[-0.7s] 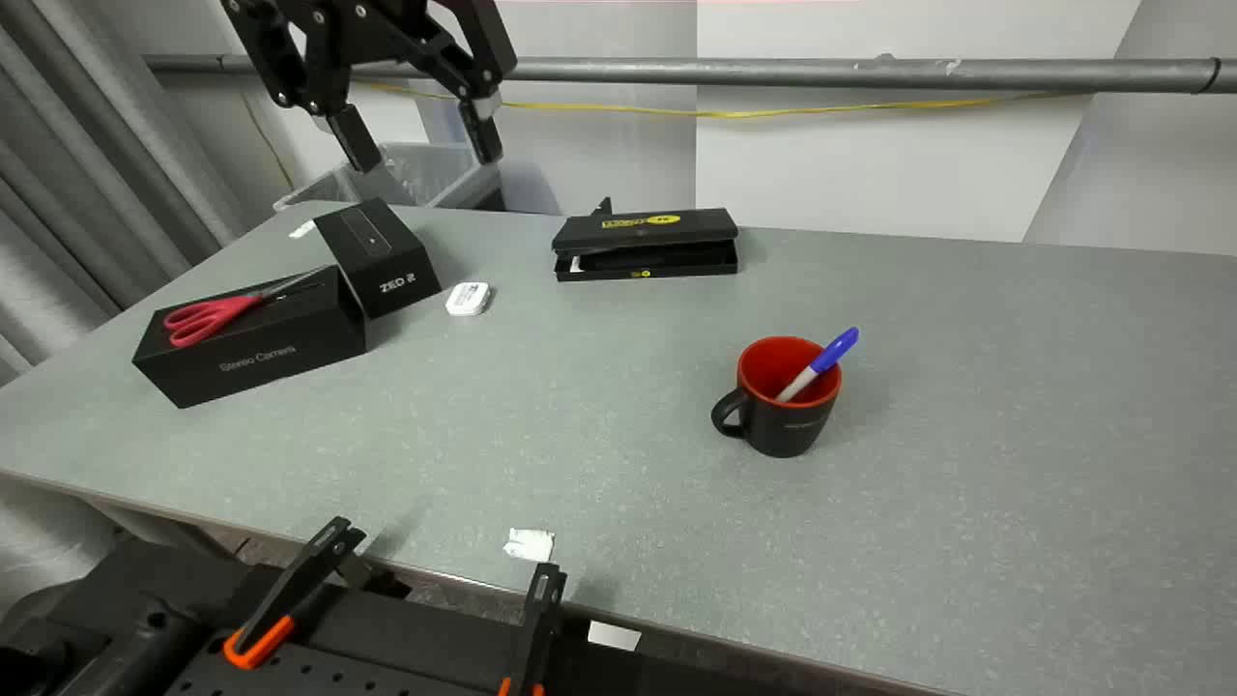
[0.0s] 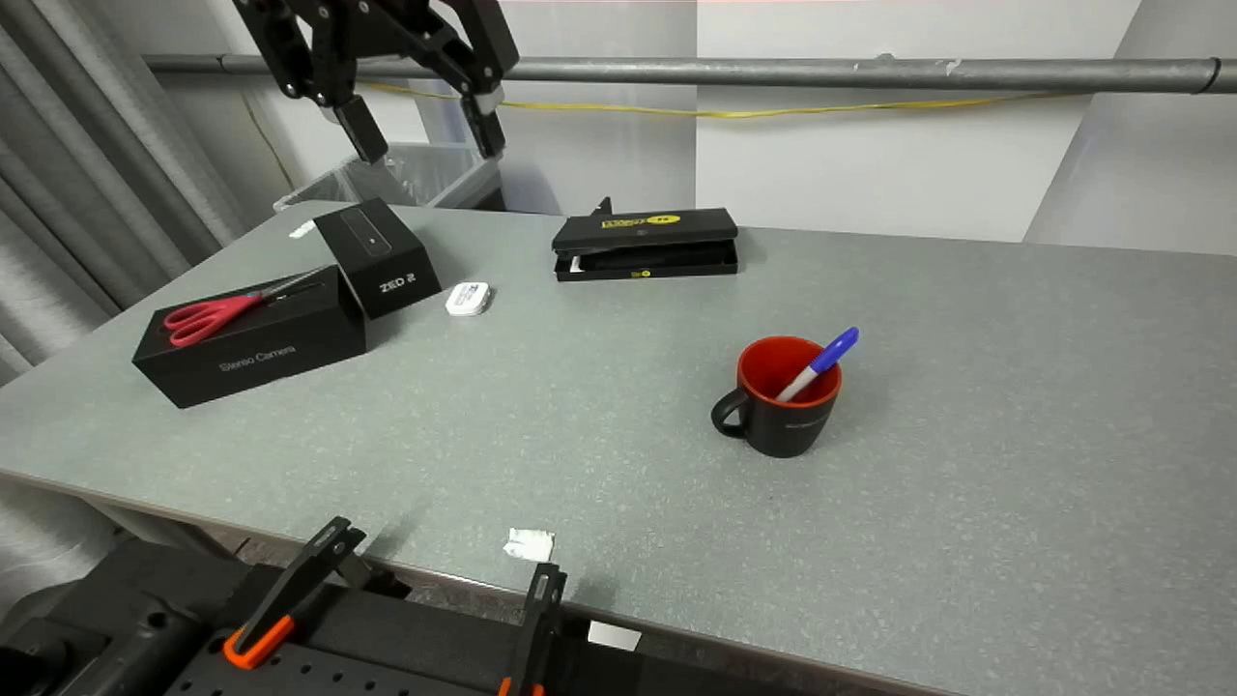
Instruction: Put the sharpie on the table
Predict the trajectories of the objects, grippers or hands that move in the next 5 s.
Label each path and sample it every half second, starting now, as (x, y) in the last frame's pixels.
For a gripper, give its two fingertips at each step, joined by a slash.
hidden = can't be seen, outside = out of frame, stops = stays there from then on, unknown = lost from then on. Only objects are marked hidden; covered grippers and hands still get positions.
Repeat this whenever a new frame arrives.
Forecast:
blue-capped sharpie: (810, 371) (810, 371) (810, 371) (810, 371) (810, 371) (810, 371) (808, 373) (803, 378) (801, 376) (799, 348) (692, 335)
black robot gripper: (375, 157)/(493, 153) (478, 192)/(586, 209) (582, 228)/(679, 265) (679, 256)/(768, 310) (762, 259)/(852, 322) (820, 277)/(911, 342) (812, 307)/(900, 364) (791, 347)/(856, 387) (823, 347)/(844, 361) (828, 304)/(848, 316) (716, 286)/(736, 297)

